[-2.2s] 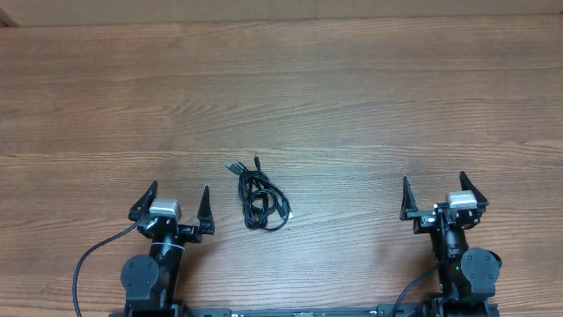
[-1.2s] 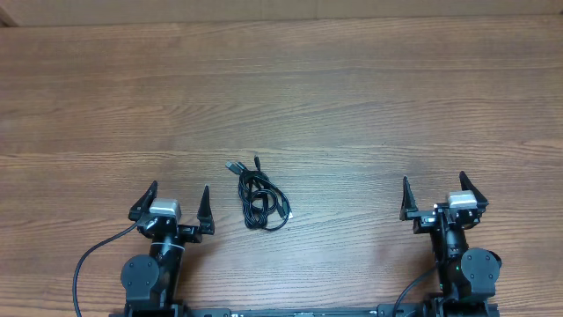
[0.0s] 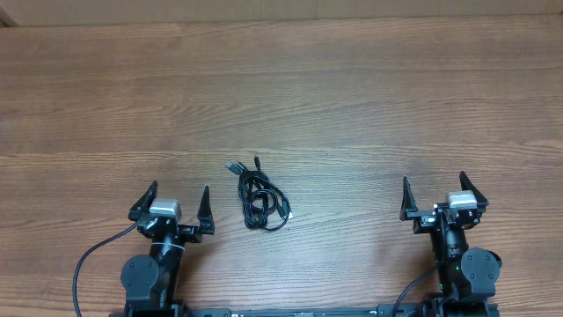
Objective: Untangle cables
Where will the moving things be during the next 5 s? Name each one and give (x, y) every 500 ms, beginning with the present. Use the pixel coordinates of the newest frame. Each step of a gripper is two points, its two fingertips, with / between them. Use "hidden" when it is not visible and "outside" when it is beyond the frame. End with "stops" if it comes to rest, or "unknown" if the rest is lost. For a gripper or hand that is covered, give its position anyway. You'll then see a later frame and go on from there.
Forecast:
robot's left gripper: (159, 183)/(206, 187) (159, 183)/(206, 187) (159, 183)/(206, 187) (161, 189)/(207, 193) (158, 189)/(205, 191) (208, 172)/(251, 181) (218, 187)/(259, 185) (219, 184)/(251, 181) (222, 180)/(246, 177) (229, 185)/(247, 183) (237, 190)/(245, 189)

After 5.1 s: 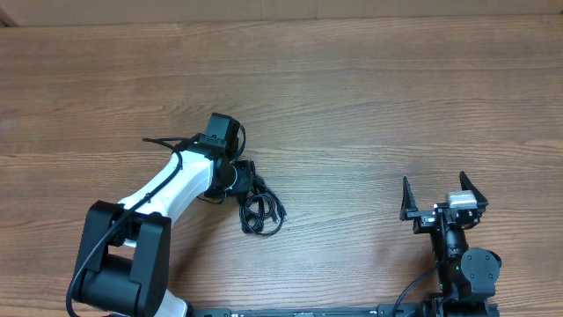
tangled black cable bundle: (259, 203) (260, 187) (261, 181) (263, 173) (272, 161) (296, 161) (316, 162) (311, 161) (301, 162) (307, 182) (318, 195)
robot's left gripper: (241, 188)/(242, 188) (247, 166)/(248, 166) (239, 172)/(239, 172) (243, 162)/(243, 162) (243, 147)/(243, 147) (267, 141)/(267, 141) (292, 149)/(293, 149) (292, 148)/(292, 148) (280, 141)/(280, 141) (301, 177)/(301, 177) (314, 192)/(314, 192)
robot's right gripper: (407, 179)/(458, 174) (408, 179)/(458, 173) (407, 179)/(457, 173) (357, 227)/(385, 187) (366, 204)/(385, 180) (359, 209)/(359, 187) (346, 203)/(347, 199) (350, 195)/(350, 195) (352, 194)/(352, 194) (341, 222)/(350, 195) (344, 238)/(344, 204)

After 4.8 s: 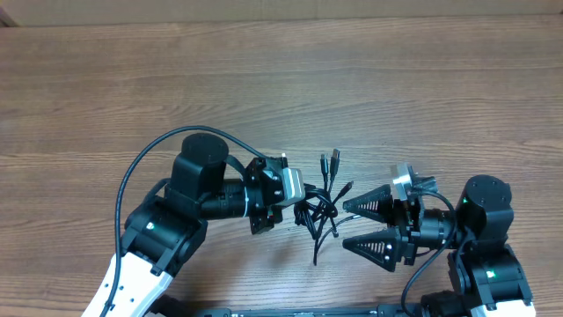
tangled black cable bundle: (320, 204) (314, 182) (323, 205) (335, 216) (333, 222) (331, 225) (332, 232) (333, 229) (334, 221) (329, 195) (323, 185)
robot's left gripper: (314, 194)/(314, 194) (303, 169)/(303, 169) (316, 190)/(316, 190) (329, 201)/(329, 201) (328, 190)/(335, 223) (299, 181)/(308, 214) (310, 194)/(311, 224) (317, 212)/(316, 234) (321, 206)/(321, 206) (327, 188)/(327, 188) (312, 161)/(312, 161)
robot's right gripper: (344, 241)/(343, 206) (342, 216)/(351, 192) (344, 214)/(349, 190) (345, 218)/(345, 213) (344, 219)/(344, 219) (345, 223)/(345, 223) (346, 231)/(346, 231) (346, 229)/(345, 227) (345, 225)/(345, 223) (345, 208)/(346, 206) (342, 209)/(352, 190)

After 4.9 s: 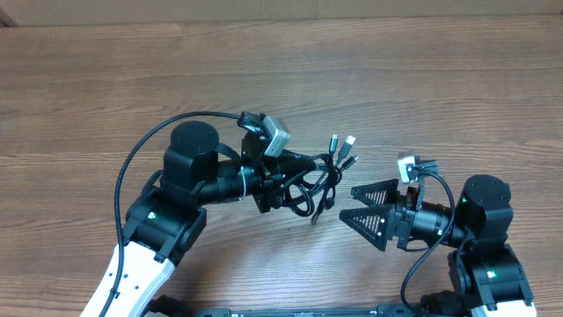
tangled black cable bundle: (318, 180) (338, 198) (343, 191) (346, 191) (340, 201) (334, 210) (336, 224) (337, 237) (345, 203) (352, 170) (351, 154)
robot's left gripper: (315, 167)/(315, 167) (346, 180)/(347, 180) (354, 188)/(354, 189) (368, 194)/(368, 194) (361, 193)/(361, 193) (346, 193)/(346, 193) (349, 213)/(349, 213) (349, 188)/(349, 242) (283, 152)/(303, 162) (293, 160)/(303, 149) (307, 159)/(318, 147)
robot's right gripper: (342, 214)/(351, 191) (349, 181)/(356, 188) (351, 181)/(360, 194) (354, 175)/(370, 195) (365, 181)/(390, 202) (379, 193)/(418, 196) (350, 241)/(363, 199) (354, 231)/(354, 231) (366, 179)/(366, 179) (391, 139)/(391, 139) (375, 136)/(375, 136)

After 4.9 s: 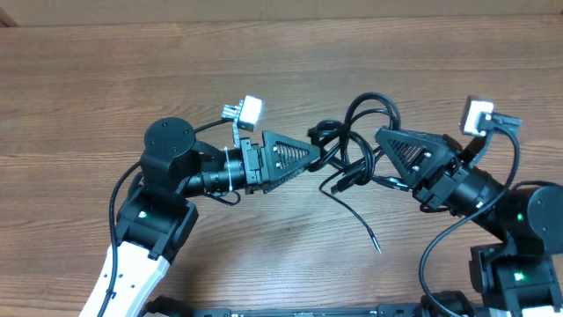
tangled black cable bundle: (353, 151) (343, 161) (337, 165) (334, 173) (332, 181) (332, 185) (333, 181) (334, 174) (334, 167) stops
robot's left gripper: (307, 164)/(318, 152) (310, 158)/(320, 144) (313, 137)/(314, 134) (318, 152)/(318, 152) (317, 172)/(318, 172) (311, 185)/(312, 185) (311, 156)/(312, 157) (312, 152)/(313, 152) (315, 155)/(315, 155) (315, 157)/(315, 157) (313, 164)/(314, 164)
robot's right gripper: (380, 132)/(380, 132) (367, 137)/(367, 137) (358, 152)/(358, 152) (358, 163)/(358, 163) (380, 159)/(380, 159) (391, 153)/(407, 156) (374, 153)/(401, 173) (364, 149)/(375, 163) (358, 154)/(358, 154) (375, 138)/(375, 138) (384, 119)/(384, 119)

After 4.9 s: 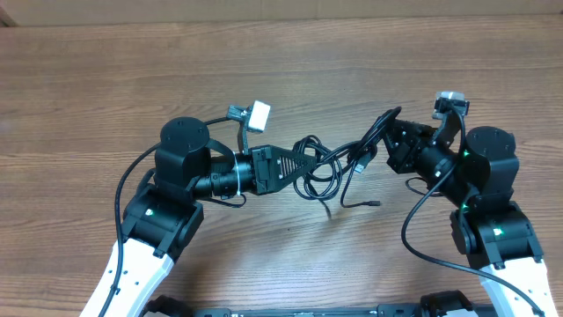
tangled black cable bundle: (338, 165) (339, 170) (353, 176) (362, 178) (341, 167) (320, 160) (303, 155) (300, 146) (323, 151) (333, 151) (328, 153)
robot's left gripper: (314, 163)/(314, 163) (314, 169)/(315, 169) (329, 176)/(330, 176) (342, 186)/(342, 186) (314, 168)/(315, 168) (282, 150)/(282, 150) (271, 146)/(271, 146) (272, 142)/(272, 142) (298, 144)/(298, 144) (310, 141)/(310, 141) (310, 141)/(310, 141)
robot's right gripper: (383, 120)/(383, 120) (378, 120)/(378, 120) (370, 124)/(370, 124) (435, 125)/(448, 132) (426, 151)/(470, 173) (423, 156)/(469, 177) (383, 154)/(422, 166) (342, 177)/(363, 178) (351, 149)/(357, 166) (349, 161)/(349, 161) (390, 173)/(396, 179)

